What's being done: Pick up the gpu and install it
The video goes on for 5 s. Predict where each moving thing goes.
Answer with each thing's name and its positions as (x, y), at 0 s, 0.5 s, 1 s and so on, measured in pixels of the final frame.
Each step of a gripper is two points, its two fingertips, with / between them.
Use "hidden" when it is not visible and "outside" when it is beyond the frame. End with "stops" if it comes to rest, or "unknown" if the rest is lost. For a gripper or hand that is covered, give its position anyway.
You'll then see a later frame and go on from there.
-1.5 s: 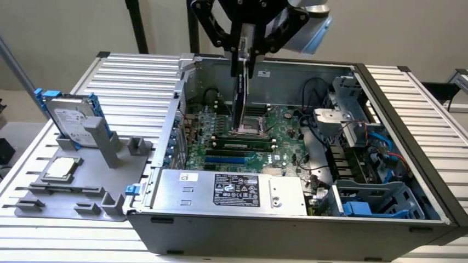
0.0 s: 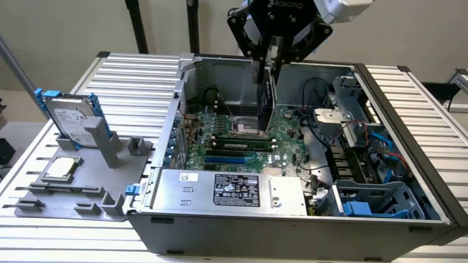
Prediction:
graphics card: (265, 97) (268, 100) (270, 102) (272, 105) stops
gripper: (272, 81)/(261, 80) (275, 86)/(265, 86) (279, 91)/(268, 91) (280, 92)/(269, 91) stops

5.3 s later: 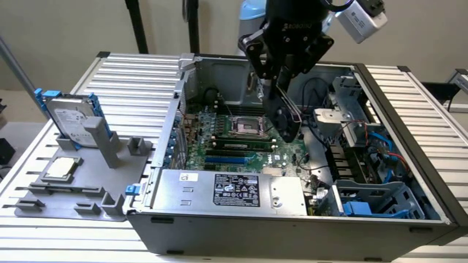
graphics card: (275, 107) (275, 107) (275, 108) (275, 108) (274, 109) (273, 110) (273, 112) (272, 115) (271, 117) (270, 120) (269, 122)
gripper: (279, 94)/(270, 96) (279, 95)/(270, 97) (279, 97)/(270, 99) (278, 99)/(271, 102) (278, 101)/(271, 105) (277, 103)/(271, 108) (276, 106)/(271, 110) (276, 108)/(271, 113) (275, 110)/(272, 116) (275, 113)/(272, 119) (274, 116)/(272, 122)

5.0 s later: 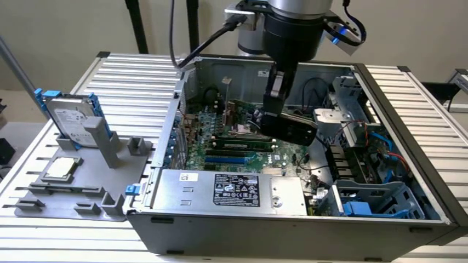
graphics card: (269, 122) (265, 125) (259, 128) (250, 130) (239, 133) (234, 135) (232, 138) (230, 139) (229, 140) stops
gripper: (274, 116)/(272, 122) (271, 119)/(270, 125) (264, 123)/(263, 129) (253, 126)/(252, 132) (243, 129)/(241, 135) (237, 132)/(235, 138) (236, 134)/(235, 141) (236, 133)/(235, 140) (234, 133)/(234, 139) (231, 135)/(230, 141) (229, 136)/(229, 142)

